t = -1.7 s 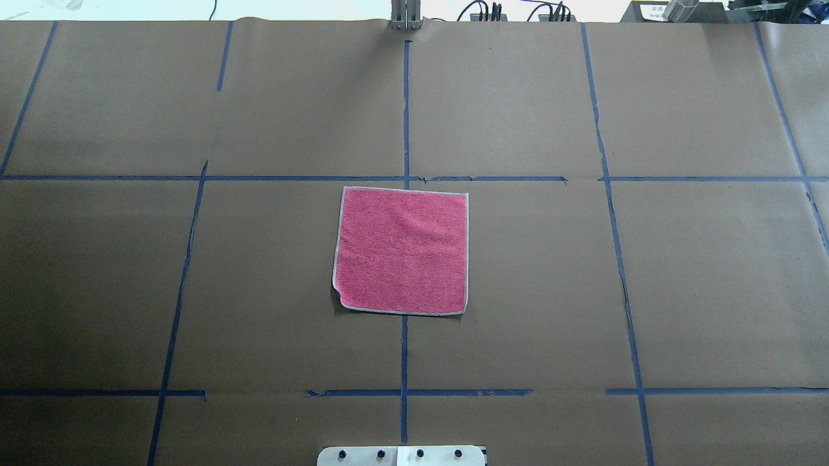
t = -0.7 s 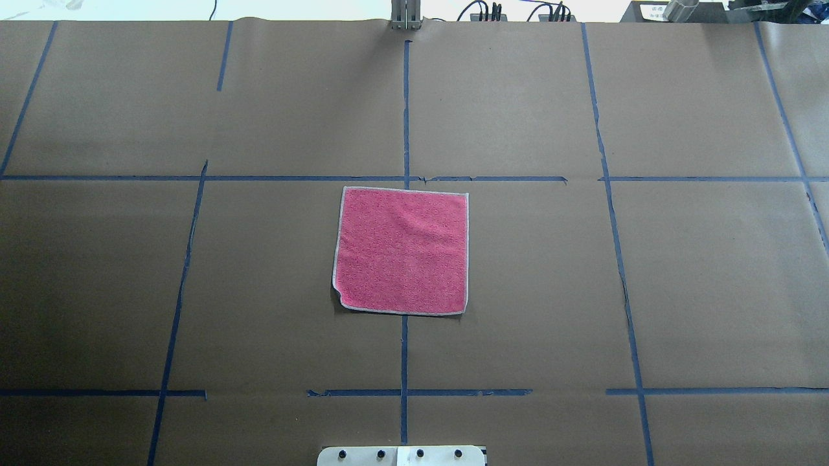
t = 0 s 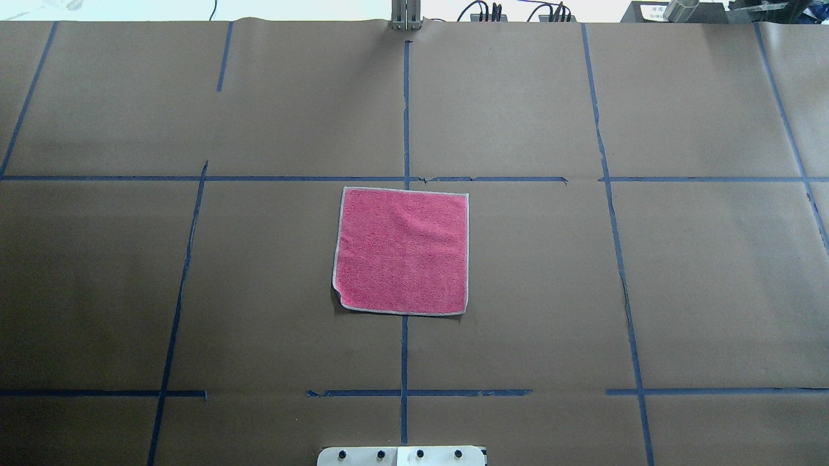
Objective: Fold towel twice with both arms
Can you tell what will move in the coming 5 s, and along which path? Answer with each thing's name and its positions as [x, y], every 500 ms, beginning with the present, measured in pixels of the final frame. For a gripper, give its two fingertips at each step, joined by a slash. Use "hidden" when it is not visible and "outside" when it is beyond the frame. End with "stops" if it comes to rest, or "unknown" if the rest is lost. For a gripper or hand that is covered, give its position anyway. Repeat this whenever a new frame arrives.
robot's left gripper: outside [57, 96]/[111, 99] [206, 135]/[257, 131] [296, 190]/[348, 184] [324, 237]/[376, 234] [315, 255]/[367, 253] [313, 273]/[364, 263] [318, 301]/[365, 281] [302, 306]/[348, 285] stops
robot's right gripper: outside [742, 112]/[793, 109] [605, 146]/[657, 149] [545, 203]/[596, 202] [513, 248]/[564, 245] [495, 275]/[546, 273] [489, 283]/[541, 286] [481, 297]/[532, 310] [481, 306]/[531, 320] [476, 308]/[525, 323] [462, 291]/[509, 307]

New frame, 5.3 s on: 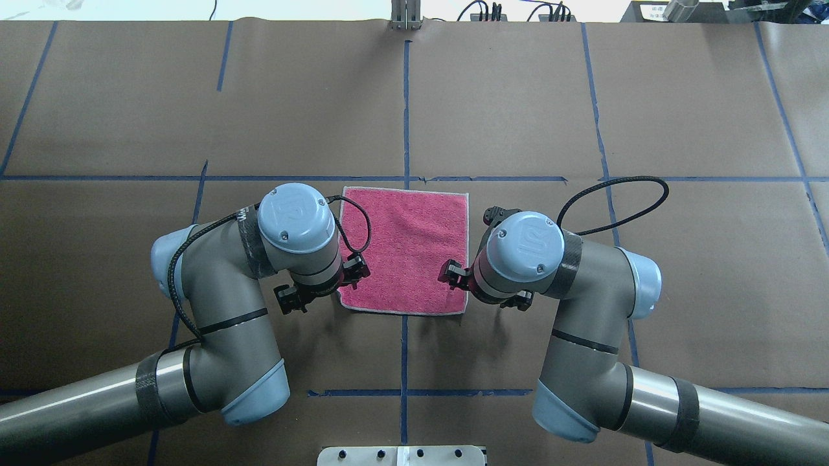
robot's left gripper: [305, 307]/[350, 286] [306, 307]/[349, 288] [306, 307]/[348, 289] [318, 304]/[339, 295] [321, 304]/[340, 296] [326, 304]/[342, 297] [330, 303]/[341, 298] [335, 301]/[336, 300] stops
robot's right gripper: [455, 286]/[501, 302] [447, 283]/[492, 300] [446, 283]/[492, 300] [447, 283]/[492, 300] [445, 283]/[491, 300] [444, 283]/[490, 300] [444, 283]/[490, 300] [445, 283]/[490, 300] [445, 285]/[491, 303] [443, 297]/[488, 317] [447, 302]/[486, 319]

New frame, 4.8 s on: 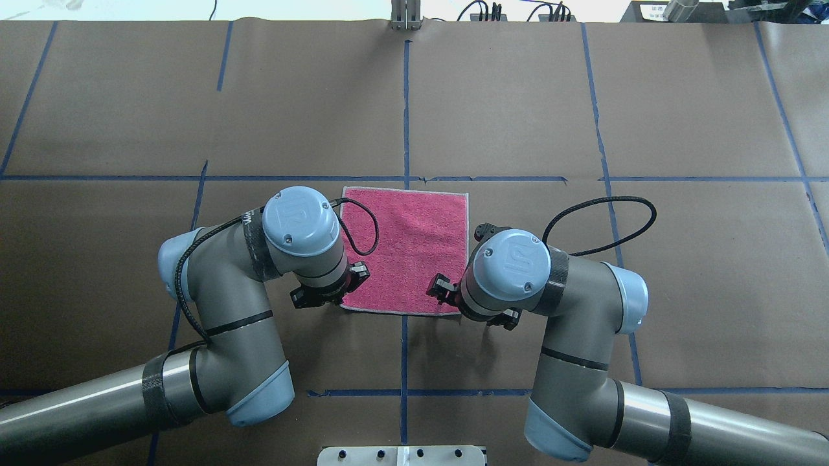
pink and grey towel: [403, 250] [403, 250] [403, 250] [403, 250] [403, 249] [404, 245] [405, 237] [405, 232] stops
robot's left gripper: [337, 300]/[337, 300] [337, 300]/[337, 300] [336, 300]/[337, 300] [336, 300]/[337, 300] [336, 299]/[337, 299] [338, 286]/[339, 286] [339, 270]/[340, 270] [340, 264]/[341, 264] [340, 250]/[341, 250] [338, 240]/[339, 239] [343, 235]/[344, 235]
robot's right gripper: [444, 301]/[488, 320] [451, 302]/[482, 315] [460, 306]/[466, 309] [462, 308]/[462, 308] [463, 305]/[463, 305] [467, 293]/[468, 293] [470, 280]/[470, 280] [467, 265]/[467, 265] [473, 254]/[473, 255] stops

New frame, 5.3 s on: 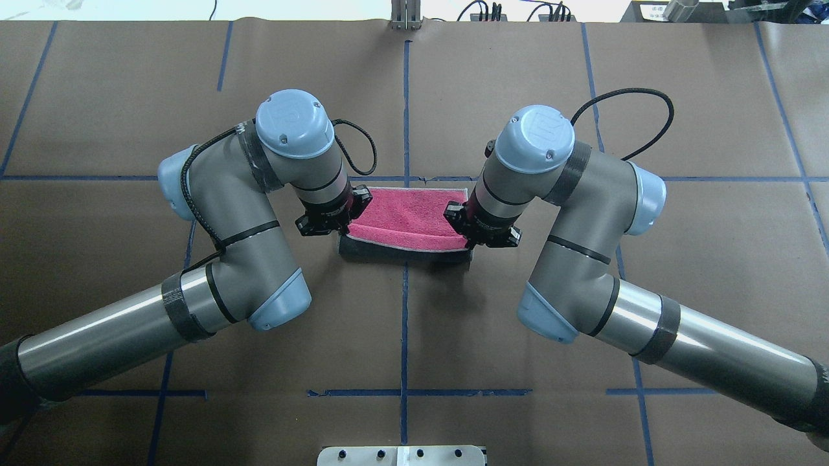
robot's left gripper: [343, 231]/[344, 231] [349, 225]/[349, 225] [352, 217]/[353, 217] [346, 200]/[347, 200] [343, 193]/[343, 192] [339, 195]/[348, 186] [320, 190]/[352, 159] [280, 174]/[320, 146] [260, 185]/[303, 162] [292, 221]/[335, 205] [311, 230]/[346, 217]
robot's right gripper: [470, 245]/[471, 245] [474, 234]/[475, 234] [470, 220]/[470, 220] [468, 208]/[468, 208] [473, 201]/[474, 202] [475, 201]/[476, 201] [475, 176]/[502, 188] [509, 133]/[553, 154] [570, 142]/[616, 159] [583, 150]/[631, 166] [585, 152]/[633, 167]

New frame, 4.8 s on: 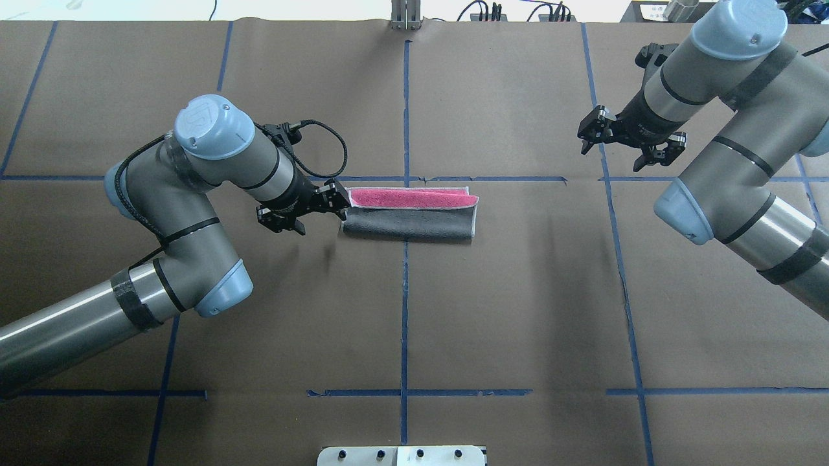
pink and grey towel: [408, 214] [408, 214] [408, 214] [408, 214] [408, 214] [408, 214] [409, 213] [417, 211] [428, 207] [437, 205] [442, 205]
robot's left gripper: [301, 230]/[344, 215] [323, 226]/[348, 218] [328, 225]/[347, 218] [332, 227]/[350, 221] [337, 232]/[352, 227] [339, 232]/[351, 228] [346, 231]/[347, 230] [358, 224]/[359, 223] [380, 211]/[381, 211] [412, 197]/[413, 197] [440, 187]/[441, 186]

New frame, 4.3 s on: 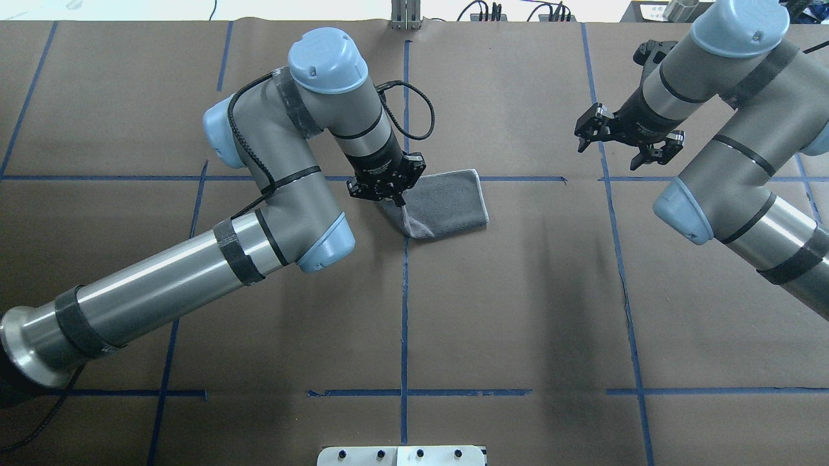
pink and grey towel: [435, 205] [440, 205] [445, 205] [450, 205] stops
robot's left gripper: [400, 203]/[401, 202] [429, 190]/[430, 190] [454, 185]/[455, 185] [465, 194]/[466, 193] [472, 209]/[473, 209] [476, 209]/[477, 209] [478, 211]/[486, 209] [462, 202]/[509, 193] [382, 155]/[434, 144] [213, 112]/[266, 112] [39, 89]/[91, 98]
robot's right gripper: [582, 150]/[630, 166] [583, 149]/[630, 165] [585, 147]/[633, 163] [592, 149]/[640, 166] [599, 154]/[647, 171] [603, 157]/[651, 174] [608, 160]/[656, 177] [607, 159]/[656, 176] [621, 139]/[671, 157] [699, 125]/[753, 133] outside

